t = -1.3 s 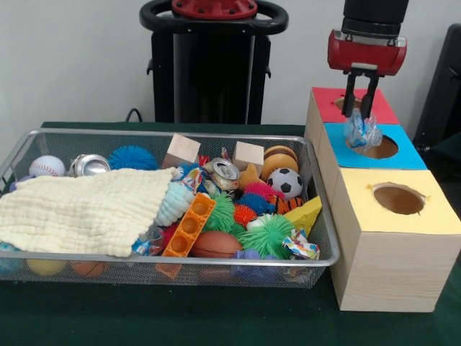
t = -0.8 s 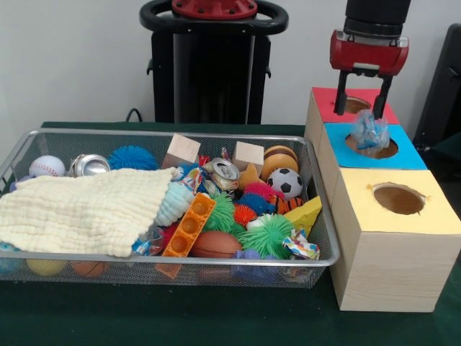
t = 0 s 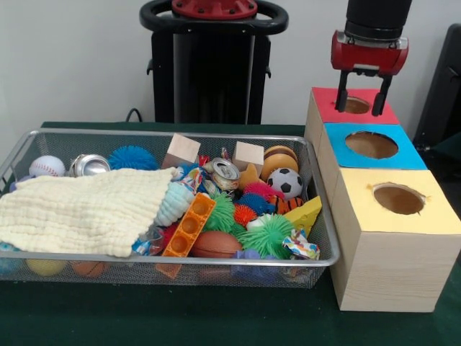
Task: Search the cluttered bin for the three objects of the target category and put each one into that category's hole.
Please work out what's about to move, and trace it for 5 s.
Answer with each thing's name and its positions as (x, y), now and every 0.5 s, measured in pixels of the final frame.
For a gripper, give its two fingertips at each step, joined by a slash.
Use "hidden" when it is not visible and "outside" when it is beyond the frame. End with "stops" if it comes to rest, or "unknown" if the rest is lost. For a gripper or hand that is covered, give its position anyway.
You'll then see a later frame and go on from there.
pale yellow cloth: (81, 212) (81, 212) (81, 212) (81, 212) (81, 212) (79, 214) (77, 216) (77, 217) (75, 211) (70, 198) (67, 191)
light blue cloth: (169, 203) (169, 203) (169, 203) (169, 203) (169, 203) (163, 207) (159, 211) (159, 212) (158, 204) (150, 184) (139, 167)
gripper: (366, 113)/(340, 110) (347, 119)/(320, 116) (280, 146)/(252, 140) (204, 161)/(177, 154) (140, 200)/(115, 192) (123, 233)/(99, 227) (126, 239)/(100, 235) (118, 238)/(114, 237) (120, 228)/(115, 227) (116, 178)/(114, 177) (104, 164)/(102, 164)

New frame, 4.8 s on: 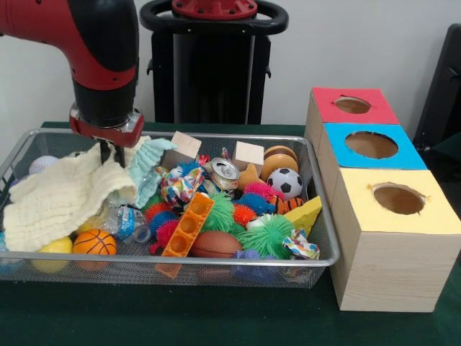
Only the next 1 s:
pale yellow cloth: (69, 191) (67, 187) (71, 169)
light blue cloth: (143, 170) (135, 159) (134, 143)
gripper: (111, 166)/(109, 165) (96, 160)/(95, 159) (97, 135)/(95, 134)

